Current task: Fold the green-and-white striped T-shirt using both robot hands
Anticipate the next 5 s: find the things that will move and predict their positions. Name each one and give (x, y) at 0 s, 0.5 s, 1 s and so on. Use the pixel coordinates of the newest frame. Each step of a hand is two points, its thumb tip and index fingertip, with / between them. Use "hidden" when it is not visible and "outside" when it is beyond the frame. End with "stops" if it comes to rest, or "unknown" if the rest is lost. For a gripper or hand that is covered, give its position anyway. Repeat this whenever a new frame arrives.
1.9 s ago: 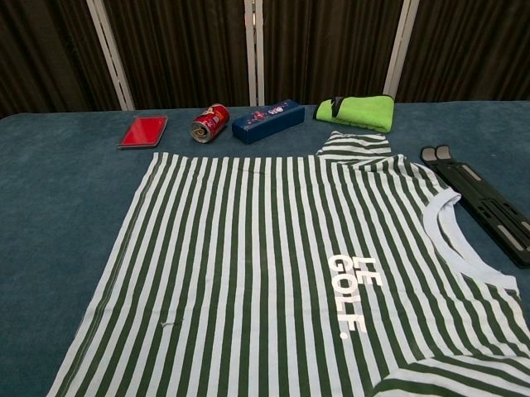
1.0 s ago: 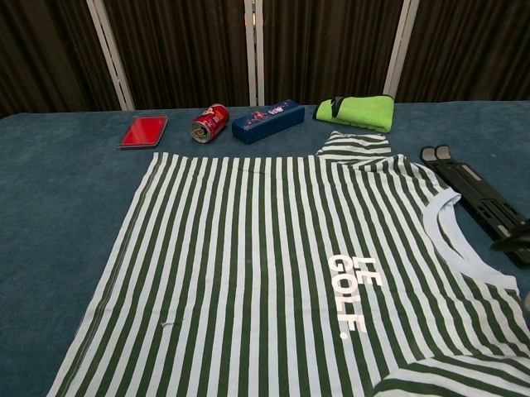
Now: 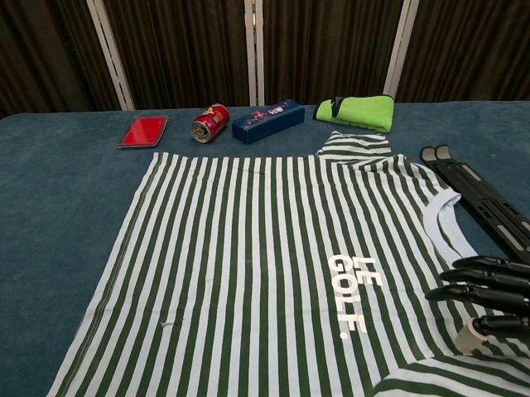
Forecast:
left robot hand: outside outside outside outside (0, 395)/(2, 352) (4, 395)/(36, 375) (40, 395)/(60, 395) (43, 395)/(59, 395) (46, 395)/(60, 395) (52, 395)/(64, 395) (58, 395)/(69, 395)
right robot hand: (528, 395)/(462, 348) (528, 394)/(469, 350) (528, 392)/(482, 354) (528, 388)/(490, 355) (528, 386)/(489, 353) (528, 384)/(489, 351) (528, 379)/(489, 345) stops

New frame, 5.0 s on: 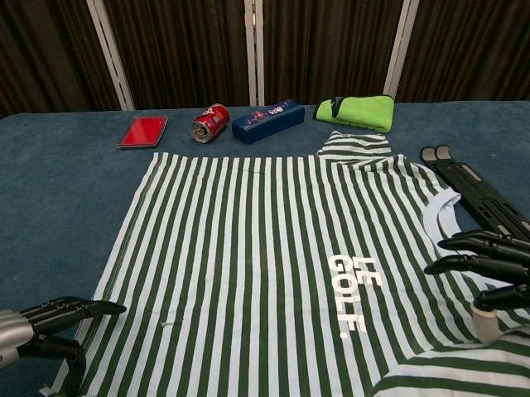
green-and-white striped T-shirt: (283, 280) (283, 280) (282, 282) (279, 293) (280, 305) (281, 310) (283, 308) (281, 304) (284, 297) (284, 280) (283, 265)
left robot hand: (58, 395)/(69, 395) (57, 394)/(67, 385) (38, 395)/(48, 390) (7, 395)/(9, 395) (0, 395)/(0, 395) (0, 395)/(0, 395) (0, 395)/(0, 395) (4, 371)/(12, 363) (40, 301)/(50, 290) (74, 240)/(83, 230) (102, 215)/(108, 206)
right robot hand: (528, 376)/(491, 343) (528, 374)/(492, 341) (528, 384)/(498, 352) (528, 395)/(524, 389) (528, 395)/(528, 395) (528, 395)/(528, 395) (528, 395)/(528, 395) (528, 382)/(513, 363) (502, 319)/(467, 298) (465, 252)/(427, 238) (447, 220)/(416, 207)

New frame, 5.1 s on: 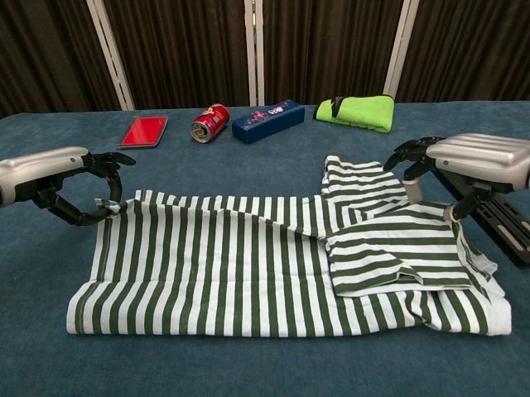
green-and-white striped T-shirt: (283, 263) (287, 256) (287, 250) stops
left robot hand: (108, 212)/(114, 203) (118, 200)/(123, 192) (123, 194)/(128, 186) (127, 198)/(132, 190) (127, 198)/(135, 184) (116, 181)/(134, 147) (107, 167)/(125, 132) (101, 163)/(119, 127) (70, 148)/(89, 108) outside outside
right robot hand: (445, 216)/(416, 203) (433, 199)/(409, 187) (431, 198)/(409, 187) (428, 197)/(406, 185) (426, 199)/(406, 187) (427, 200)/(397, 174) (429, 202)/(378, 146) (436, 206)/(386, 147) (472, 197)/(410, 131) (437, 154)/(385, 91) (387, 162)/(346, 112)

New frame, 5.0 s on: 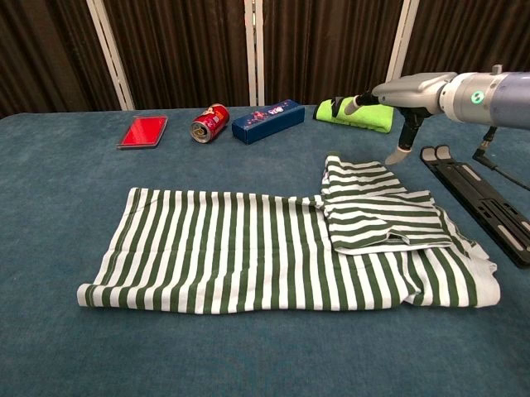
right robot hand: (387, 162)/(346, 112) (358, 177)/(336, 154) (354, 175)/(341, 161) (354, 178)/(345, 165) (354, 179)/(345, 167) (352, 179)/(349, 169) (353, 179)/(351, 170) (356, 176)/(354, 167) (361, 178)/(358, 167) (367, 191)/(361, 178) (374, 209)/(366, 198)

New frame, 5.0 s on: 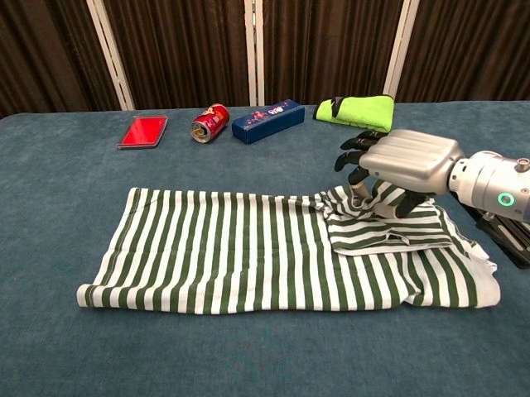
left robot hand: outside outside outside outside outside (6, 219)/(60, 155) (48, 258)/(84, 223) (99, 254)/(132, 225) (109, 250)/(140, 224) (103, 248)/(134, 223) (111, 251)/(141, 231)
right robot hand: (374, 210)/(366, 199) (386, 223)/(380, 211) (404, 234)/(360, 204) (431, 222)/(373, 165) (473, 189)/(403, 89) outside outside outside outside outside outside

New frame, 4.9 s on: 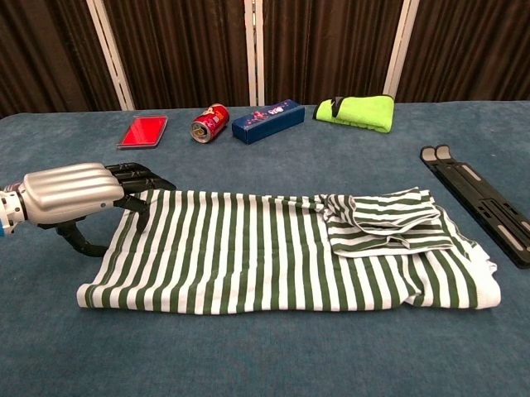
green-and-white striped T-shirt: (286, 252) (286, 252) (286, 252) (286, 252) (286, 252) (285, 252) (281, 253) (281, 254) (274, 254) (253, 255) (209, 256)
left robot hand: (110, 251)/(139, 231) (114, 249)/(145, 232) (118, 246)/(151, 228) (121, 242)/(149, 230) (120, 242)/(135, 234) (117, 243)/(132, 235) (109, 241)/(124, 232) (112, 240)/(128, 232) (102, 233)/(117, 225) (80, 230)/(95, 223) (34, 232)/(49, 225)

